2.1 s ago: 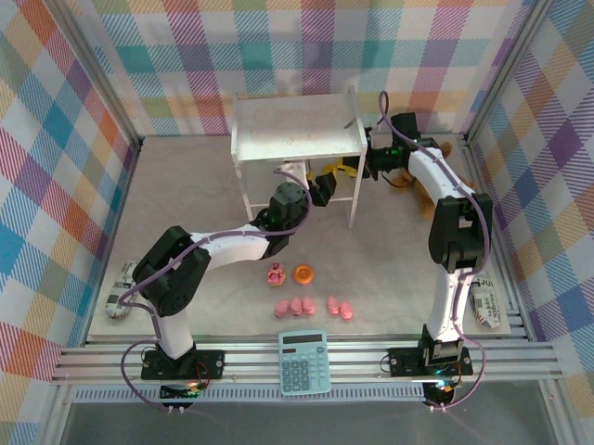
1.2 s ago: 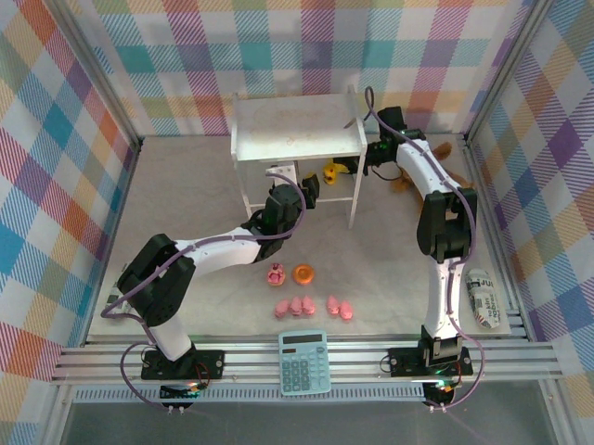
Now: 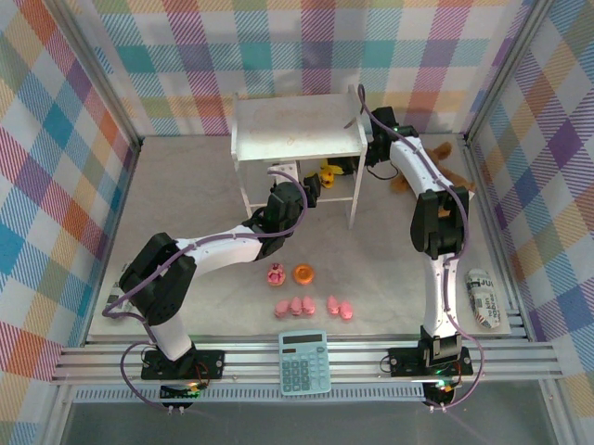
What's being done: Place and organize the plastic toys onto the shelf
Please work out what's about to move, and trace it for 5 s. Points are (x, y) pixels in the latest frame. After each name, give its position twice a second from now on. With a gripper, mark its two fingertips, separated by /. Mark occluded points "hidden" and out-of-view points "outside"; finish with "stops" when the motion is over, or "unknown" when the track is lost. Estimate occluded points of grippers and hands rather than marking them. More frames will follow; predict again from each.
robot's left gripper: (294, 175)/(312, 174) (293, 175)/(311, 174) (292, 175)/(310, 174) (290, 177)/(308, 176) (287, 177)/(306, 176) (293, 182)/(311, 185) (263, 186)/(283, 191) (204, 188)/(226, 187) (199, 189)/(220, 186) (192, 188)/(213, 185) (191, 189)/(211, 186)
robot's right gripper: (320, 166)/(321, 168) (317, 170)/(318, 171) (315, 168)/(316, 171) (327, 161)/(328, 163) (355, 147)/(356, 150) (398, 141)/(401, 143) (379, 194)/(383, 193) (331, 223)/(333, 223) (320, 199)/(323, 199) (315, 195)/(317, 195) (319, 194)/(321, 194)

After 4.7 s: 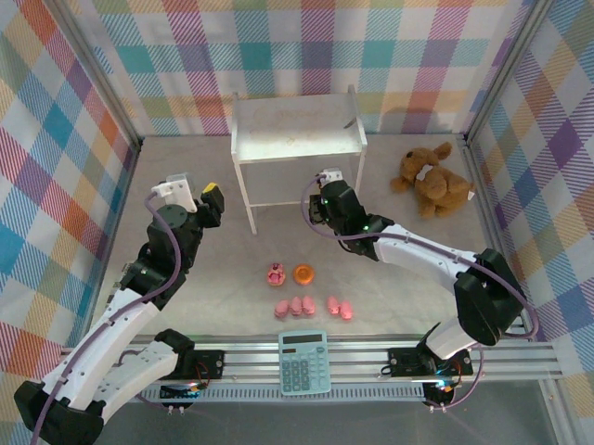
robot's left gripper: (191, 188)/(212, 185) (190, 189)/(211, 186) (191, 189)/(212, 186) (191, 189)/(211, 186) (192, 191)/(212, 187) (225, 222)/(245, 224) (255, 266)/(275, 274) (263, 277)/(283, 283) (266, 277)/(286, 282) (269, 277)/(284, 281) (266, 269)/(280, 274)
robot's right gripper: (314, 197)/(316, 196) (321, 192)/(323, 192) (327, 191)/(329, 191) (329, 191)/(331, 191) (336, 192)/(340, 192) (380, 198)/(398, 197) (383, 202)/(405, 202) (381, 201)/(403, 200) (387, 198)/(410, 197) stops

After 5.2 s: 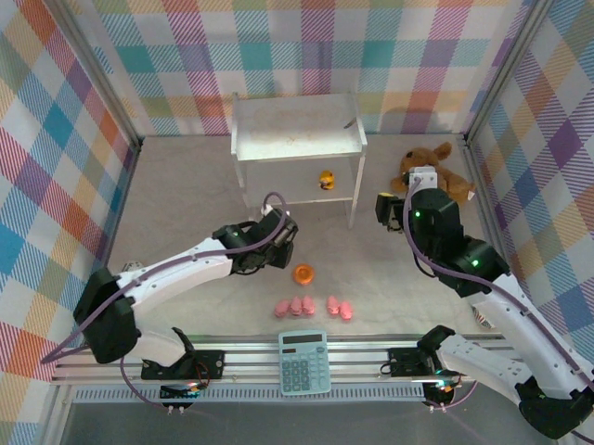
robot's left gripper: (269, 246)/(284, 251) (275, 205)/(291, 209) (285, 195)/(301, 200) (289, 191)/(304, 195) (288, 189)/(303, 193) (286, 187)/(302, 191) (286, 187)/(303, 191) (287, 186)/(305, 191) (286, 186)/(307, 191) (280, 184)/(302, 188) (274, 177)/(296, 181)

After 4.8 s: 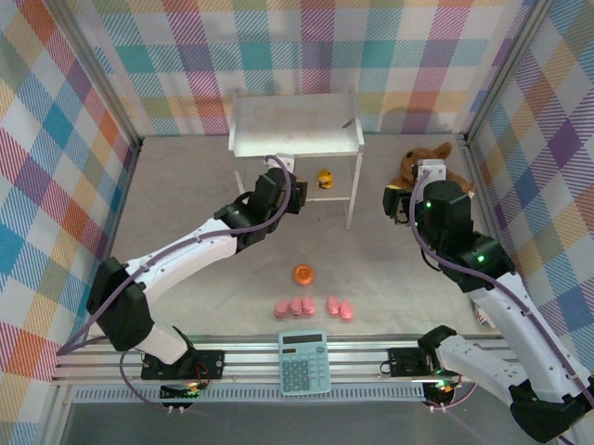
pink cake toy: hidden (293, 186) (293, 186) (293, 186) (293, 186) (293, 186) (293, 186) (294, 185) (296, 181) (299, 176) (300, 176)
robot's left gripper: (277, 179)/(299, 183) (282, 195)/(301, 200) (214, 208)/(235, 207) (194, 218)/(212, 213) (201, 214)/(219, 209) stops
robot's right gripper: (392, 188)/(414, 187) (385, 192)/(402, 190) (333, 220)/(334, 220) (297, 219)/(297, 218) (286, 210)/(286, 210) (281, 205)/(282, 205) (282, 202)/(282, 201) (286, 199)/(287, 198) (287, 198)/(287, 198) (294, 188)/(295, 188) (290, 193)/(291, 193)

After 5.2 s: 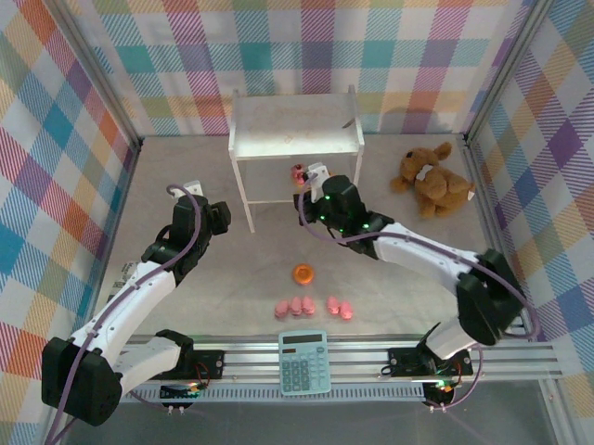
robot's left gripper: (203, 210)/(220, 206) (205, 215)/(223, 211) (240, 233)/(258, 234) (282, 258)/(303, 265) (295, 264)/(316, 273) (293, 273)/(314, 283) (295, 273)/(311, 281) (293, 265)/(309, 273) (272, 230)/(290, 235) (262, 206)/(281, 211) (267, 191)/(286, 195)
robot's right gripper: (295, 195)/(296, 195) (383, 171)/(387, 171) (401, 183)/(418, 188) (402, 183)/(420, 191) (406, 178)/(424, 186) (406, 179)/(424, 187) (408, 177)/(426, 186) (409, 179)/(426, 187) (408, 178)/(425, 187) stops

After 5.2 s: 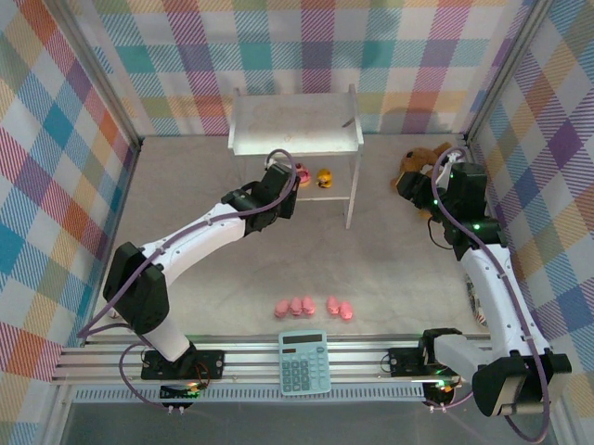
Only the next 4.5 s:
robot's left gripper: (266, 191)/(285, 196) (262, 184)/(282, 188) (261, 181)/(282, 184) (259, 183)/(281, 186) (258, 183)/(282, 185) (255, 183)/(281, 185) (267, 182)/(277, 183) (261, 195)/(270, 196) stops

